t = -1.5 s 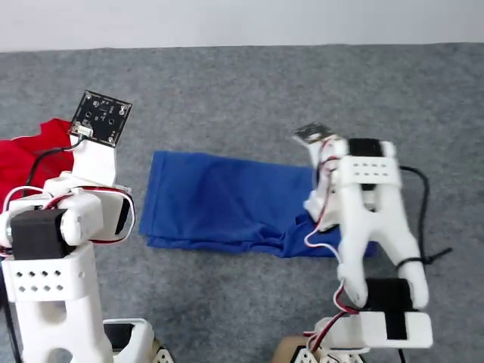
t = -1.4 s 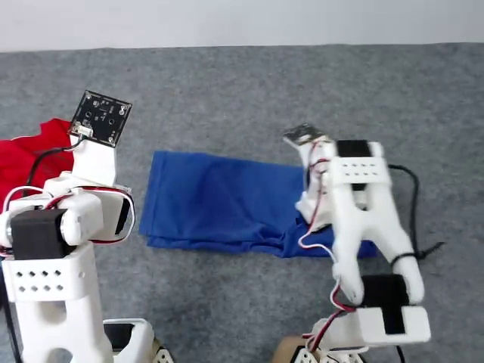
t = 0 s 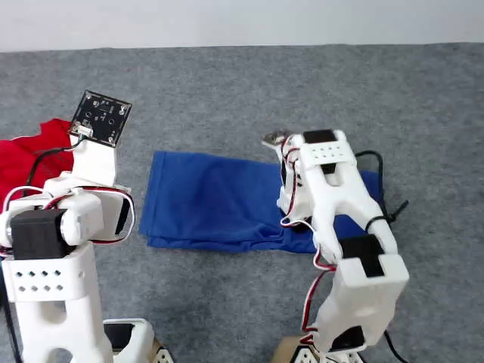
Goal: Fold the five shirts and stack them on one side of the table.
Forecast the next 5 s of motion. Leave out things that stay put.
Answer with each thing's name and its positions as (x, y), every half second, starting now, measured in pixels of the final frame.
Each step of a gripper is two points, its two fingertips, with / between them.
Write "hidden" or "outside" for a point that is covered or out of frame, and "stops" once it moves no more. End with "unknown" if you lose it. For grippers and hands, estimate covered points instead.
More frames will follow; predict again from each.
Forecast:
blue shirt: (259, 204) (259, 204) (259, 204) (259, 204) (259, 204) (259, 204) (259, 204) (265, 204) (284, 204) (300, 202) (315, 200)
left gripper: (100, 212)/(110, 214) (102, 215)/(114, 217) (113, 215)/(129, 218) (130, 208)/(156, 214) (137, 206)/(167, 212) (142, 206)/(171, 213) (150, 206)/(171, 214) (175, 201)/(181, 204) (213, 186)/(219, 189) (267, 184)/(271, 187) (314, 183)/(318, 187)
right gripper: (299, 229)/(305, 227) (304, 217)/(309, 215) (335, 212)/(340, 210) (397, 221)/(403, 220) (434, 233)/(440, 233) (446, 239)/(452, 239) (446, 239)/(452, 239) (448, 240)/(454, 240) (451, 242)/(457, 242) (463, 252)/(469, 252) (473, 259)/(479, 259)

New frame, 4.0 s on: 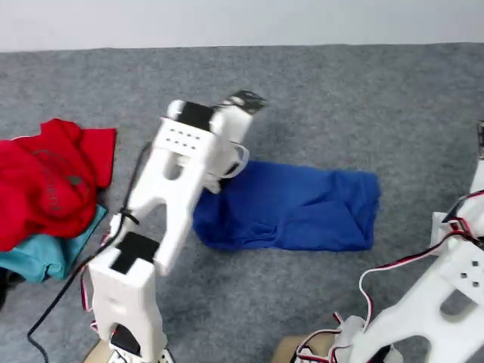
blue shirt: (284, 204) (300, 202) (315, 200) (320, 200) (325, 200) (320, 204) (317, 208) stops
left gripper: (213, 186)/(219, 189) (267, 184)/(271, 187) (314, 183)/(318, 187) (335, 189)/(339, 193) (355, 195)/(359, 200) (355, 193)/(363, 205) (319, 167)/(330, 179) (250, 128)/(263, 136) (145, 122)/(159, 124) (71, 155)/(85, 157) (67, 157)/(80, 158)
right gripper: (451, 242)/(457, 242) (463, 252)/(469, 252) (473, 259)/(479, 259) (473, 259)/(479, 259) (473, 259)/(479, 259) (469, 262)/(475, 262) (460, 259)/(466, 259) (437, 243)/(443, 242) (376, 198)/(382, 196) (360, 186)/(366, 185) (382, 166)/(388, 166)

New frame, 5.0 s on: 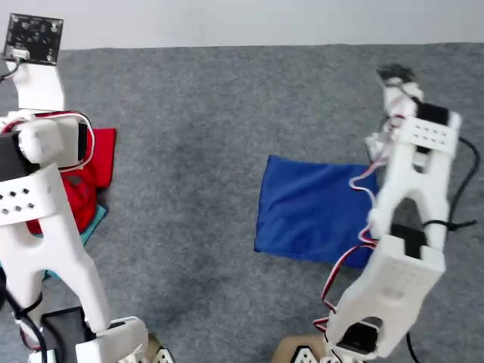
blue shirt: (316, 212) (316, 209) (315, 206) (315, 206) (317, 207) (319, 209) (319, 209) (319, 209) (319, 209) (318, 209) (318, 200)
left gripper: (67, 157)/(80, 158) (69, 170)/(83, 171) (72, 183)/(86, 184) (73, 186)/(86, 187) stops
right gripper: (382, 166)/(388, 166) (341, 166)/(346, 165) (299, 166)/(305, 164) (325, 195)/(330, 193) (351, 229)/(357, 226) (346, 238)/(351, 236) (336, 224)/(344, 222) (342, 213)/(354, 213) (338, 215)/(359, 216) (334, 221)/(362, 223) (341, 211)/(369, 211)

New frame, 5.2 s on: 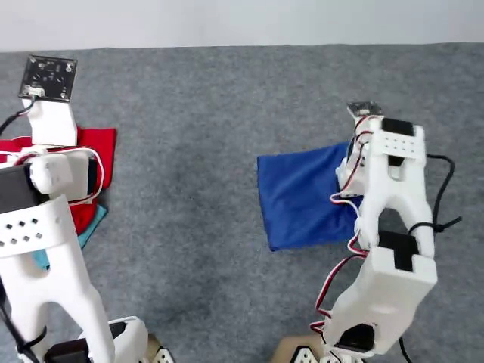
blue shirt: (321, 194) (343, 175) (348, 167) (348, 167) (348, 167) (348, 167) (348, 167) (348, 167) (371, 183) (428, 214) (462, 231)
right gripper: (352, 199)/(377, 198) (380, 168)/(396, 157) (384, 156)/(399, 145) (376, 152)/(397, 150) (363, 144)/(389, 152) (356, 159)/(386, 170) (349, 175)/(382, 187) (353, 183)/(374, 190) (386, 195)/(394, 200) (451, 224)/(454, 229) outside

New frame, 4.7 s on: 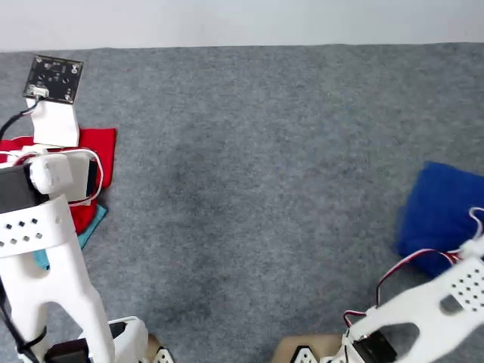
blue shirt: (456, 227) (466, 234) (475, 241) (481, 245) stops
right gripper: (482, 238)/(482, 244) outside outside outside outside outside outside outside (474, 214)/(482, 222) (470, 206)/(480, 214) (467, 203)/(478, 212)

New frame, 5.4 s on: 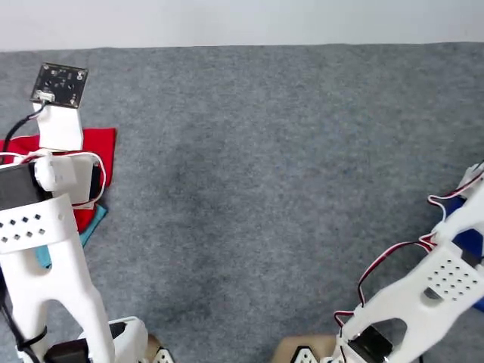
left gripper: (77, 194)/(91, 196) (77, 194)/(91, 196) (77, 194)/(91, 196) (77, 194)/(91, 196) (77, 194)/(91, 196) (77, 194)/(91, 196) (77, 195)/(90, 198) (57, 203)/(71, 205) (33, 212)/(48, 213) (13, 217)/(29, 217) (12, 208)/(28, 208)
right gripper: (473, 208)/(482, 216) (473, 207)/(482, 216) (473, 199)/(482, 208) (469, 198)/(481, 207) (469, 197)/(481, 206) (463, 202)/(475, 211) (470, 211)/(481, 219) (455, 224)/(467, 230) (433, 236)/(447, 242) (415, 247)/(430, 252) (411, 251)/(427, 256)

